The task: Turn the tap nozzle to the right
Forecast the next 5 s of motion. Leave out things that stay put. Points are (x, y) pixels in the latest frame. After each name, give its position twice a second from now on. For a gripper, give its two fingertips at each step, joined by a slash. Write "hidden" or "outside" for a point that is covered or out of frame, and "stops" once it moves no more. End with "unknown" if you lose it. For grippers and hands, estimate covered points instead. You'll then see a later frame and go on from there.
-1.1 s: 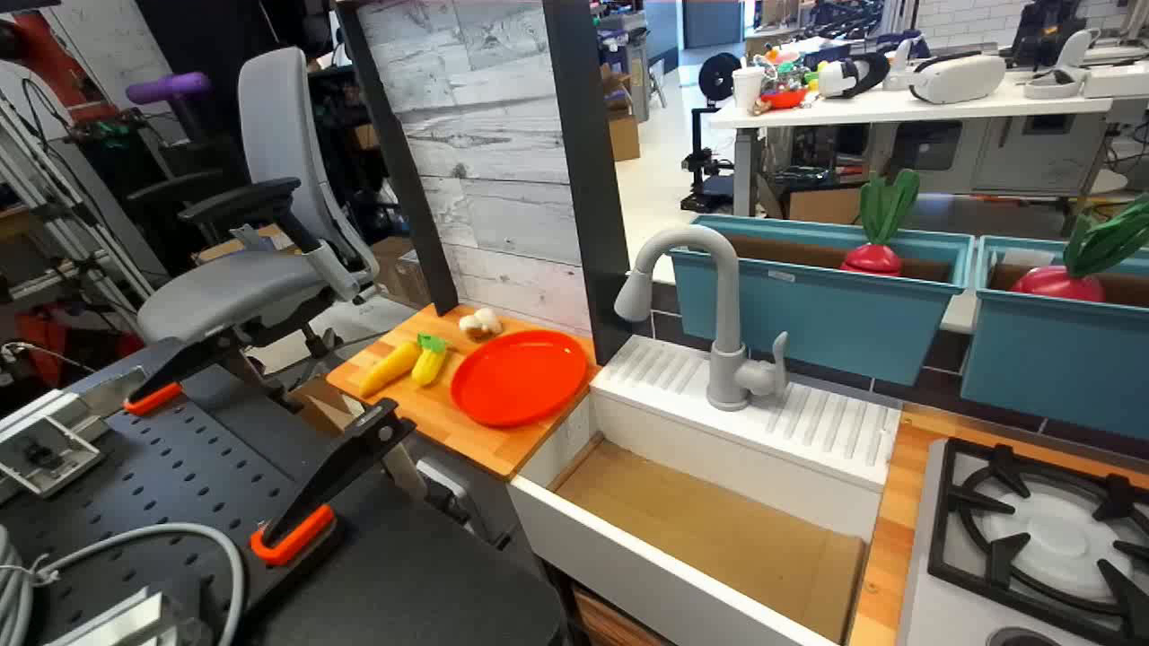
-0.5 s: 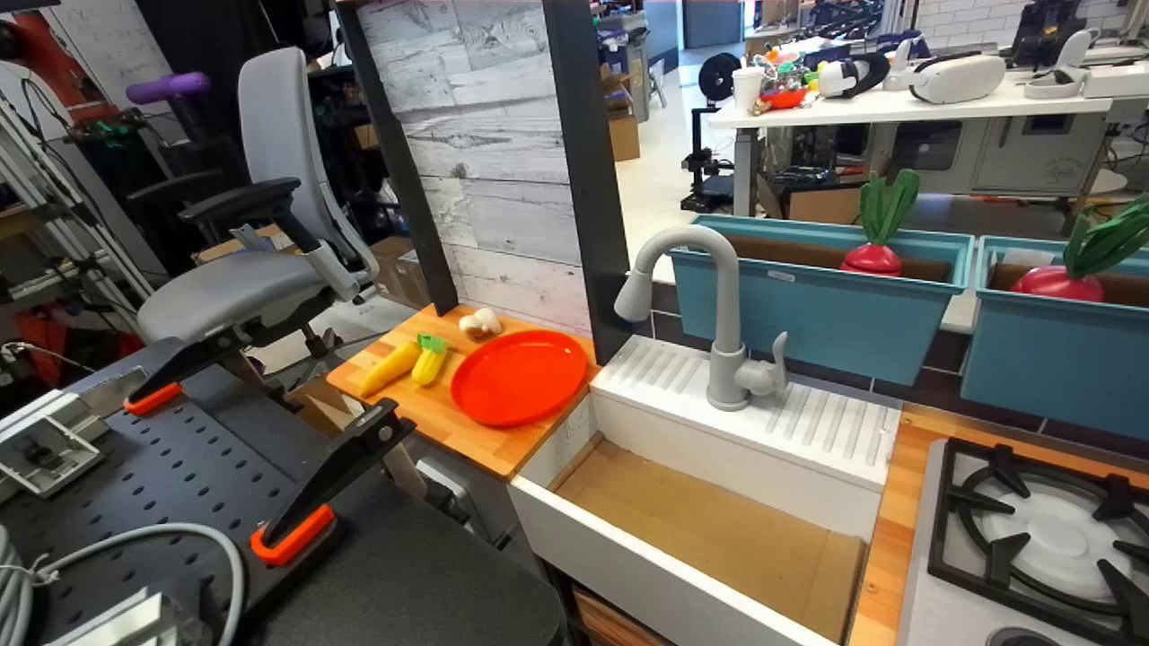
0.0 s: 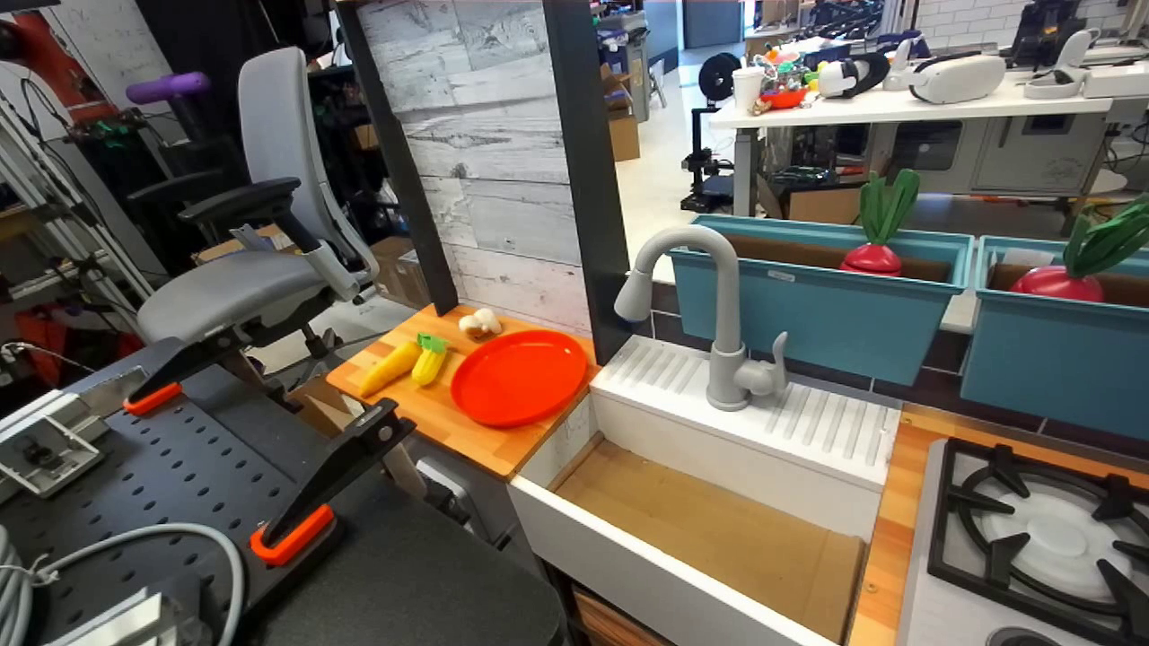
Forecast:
gripper: outside outside (513, 56)/(449, 53) (584, 138)/(536, 105) (645, 183)/(597, 141) (662, 229)/(619, 184) (665, 275)/(626, 229) (661, 291)/(633, 257) (656, 284)/(645, 272) (657, 288)/(645, 276) (674, 303)/(657, 292)

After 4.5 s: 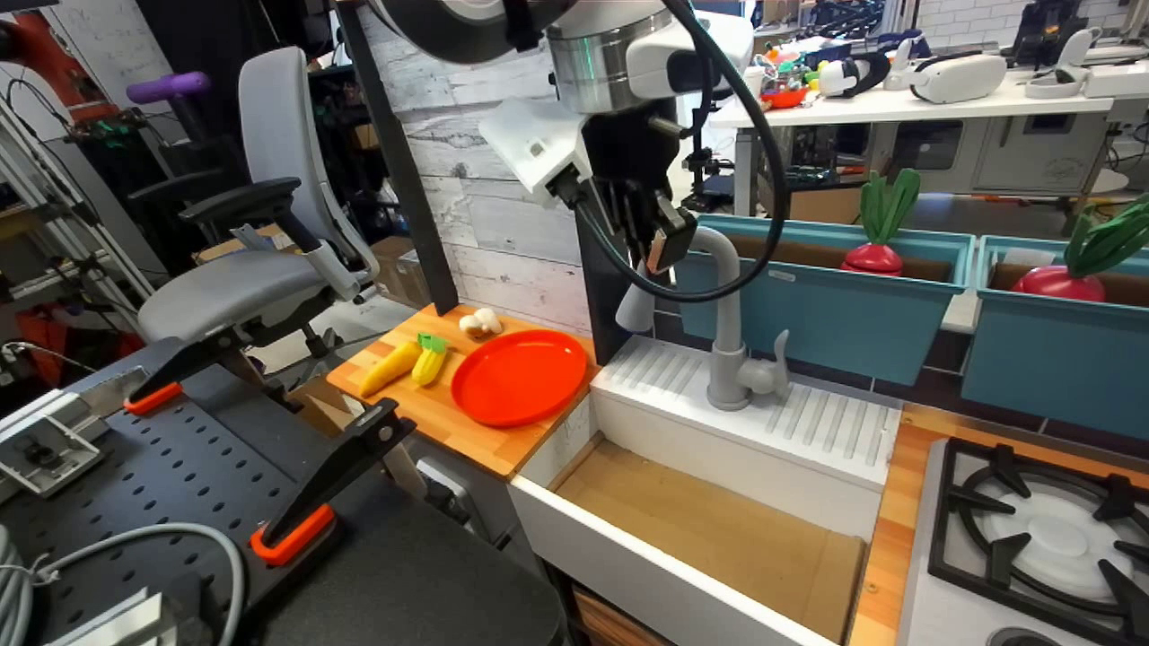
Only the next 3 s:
gripper: (657, 288)/(645, 277) (675, 304)/(658, 293) (694, 302)/(672, 293) (705, 304)/(678, 296) (762, 306)/(677, 287) (825, 285)/(704, 275) (797, 242)/(666, 244)

